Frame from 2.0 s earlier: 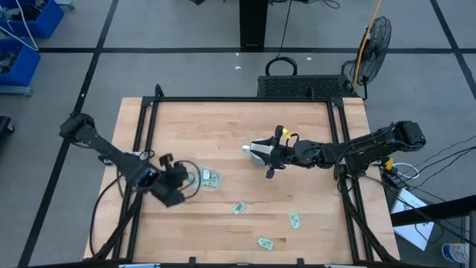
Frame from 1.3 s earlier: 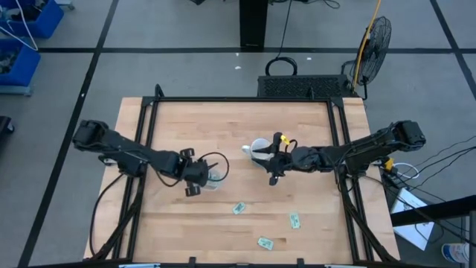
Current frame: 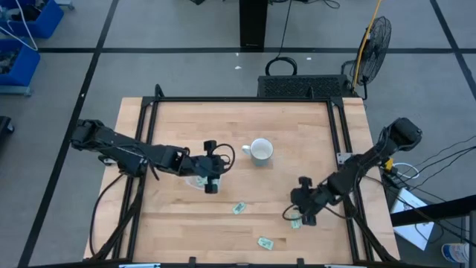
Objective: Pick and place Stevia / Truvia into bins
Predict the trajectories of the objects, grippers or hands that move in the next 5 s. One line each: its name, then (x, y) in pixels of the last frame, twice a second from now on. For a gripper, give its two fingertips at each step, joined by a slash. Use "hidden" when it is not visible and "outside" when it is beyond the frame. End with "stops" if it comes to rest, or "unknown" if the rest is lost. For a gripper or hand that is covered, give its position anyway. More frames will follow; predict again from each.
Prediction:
green sweetener packet: (295, 220) (295, 220) (294, 221) (295, 223) (295, 225) (262, 199) (218, 187) (213, 208) stops
robot's left gripper: (229, 163)/(229, 168) (229, 160)/(229, 165) (229, 156)/(229, 161) (228, 156)/(228, 160) (228, 156)/(228, 160) (225, 151)/(225, 155) (205, 134)/(207, 138) (198, 136)/(200, 140) (205, 179)/(204, 183) (203, 199)/(203, 203) (204, 202)/(205, 208)
robot's right gripper: (293, 209)/(293, 203) (297, 217)/(297, 211) (296, 218)/(296, 212) (296, 217)/(296, 214) (296, 218)/(296, 218) (266, 196)/(266, 196) (218, 173)/(218, 173) (209, 169)/(210, 169) (222, 181)/(221, 175) (244, 172)/(244, 166) (249, 170)/(249, 163)

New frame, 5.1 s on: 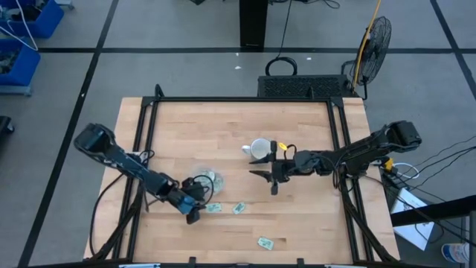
green sweetener packet: (213, 208) (213, 208) (213, 208) (211, 208) (207, 183) (209, 179) stops
robot's left gripper: (204, 200)/(205, 207) (204, 200)/(206, 206) (203, 202)/(204, 206) (206, 203)/(206, 203) (200, 176)/(200, 176) (196, 169)/(196, 171) (207, 170)/(208, 173) (221, 164)/(222, 168) stops
robot's right gripper: (249, 170)/(249, 163) (249, 170)/(249, 163) (249, 170)/(249, 163) (249, 170)/(249, 164) (249, 170)/(249, 164) (249, 170)/(249, 164) (249, 185)/(248, 178) (246, 216)/(242, 208) (240, 208)/(238, 198) stops

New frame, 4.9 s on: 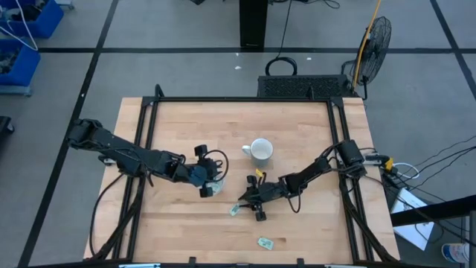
green sweetener packet: (235, 209) (231, 195) (223, 184) (214, 181) stops
green sweetener packet: (266, 243) (266, 243) (266, 243) (266, 243) (266, 243) (266, 243) (266, 243) (266, 243) (265, 240) (263, 237) (234, 191)
robot's left gripper: (221, 166)/(221, 171) (220, 165)/(221, 169) (206, 137)/(208, 141) (202, 135)/(204, 139) (202, 136)/(204, 140) (202, 140)/(203, 144) (203, 144)/(204, 148) (204, 149)/(206, 153) (204, 149)/(206, 153) (204, 149)/(206, 153) (198, 136)/(201, 140)
robot's right gripper: (240, 206)/(239, 200) (236, 200)/(236, 199) (218, 174)/(218, 174) (213, 175)/(213, 175) (214, 183)/(214, 178) (241, 207)/(238, 202) (270, 243)/(265, 236) (261, 243)/(256, 235) (263, 241)/(259, 234) (260, 239)/(260, 238) (232, 188)/(232, 188)

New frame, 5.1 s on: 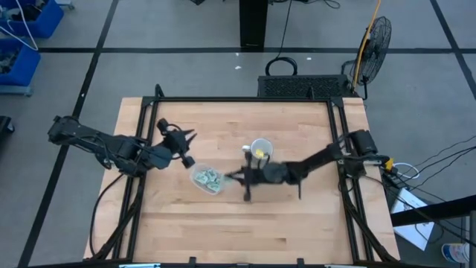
green sweetener packet: (226, 179) (208, 177) stops
robot's left gripper: (195, 130)/(197, 134) (192, 126)/(194, 129) (192, 127)/(195, 130) (183, 129)/(185, 133) (161, 126)/(163, 130) (168, 129)/(170, 133) (158, 124)/(159, 127) (174, 138)/(175, 142) (183, 156)/(183, 160) (184, 163)/(183, 167) (184, 164)/(183, 169)
robot's right gripper: (226, 177)/(226, 177) (207, 172)/(207, 172) (208, 176)/(208, 171) (229, 161)/(229, 155) (278, 148)/(280, 142) (294, 149)/(295, 144) (302, 148)/(304, 143) (301, 153)/(301, 148) stops

